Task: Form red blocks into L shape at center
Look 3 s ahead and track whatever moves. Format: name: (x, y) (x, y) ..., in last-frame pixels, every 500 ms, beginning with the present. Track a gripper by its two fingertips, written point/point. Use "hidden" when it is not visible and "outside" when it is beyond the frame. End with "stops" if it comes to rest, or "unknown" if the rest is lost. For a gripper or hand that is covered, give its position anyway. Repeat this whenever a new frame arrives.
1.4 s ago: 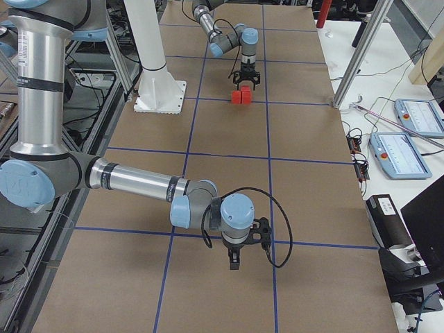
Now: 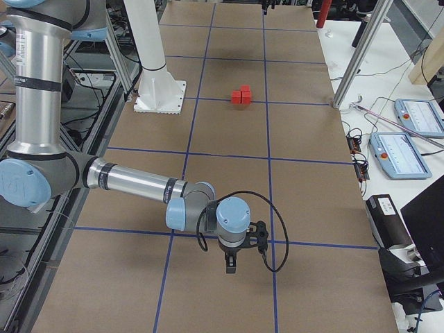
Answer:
robot's left gripper: (269, 14)/(262, 20) outside/(251, 0) outside stops

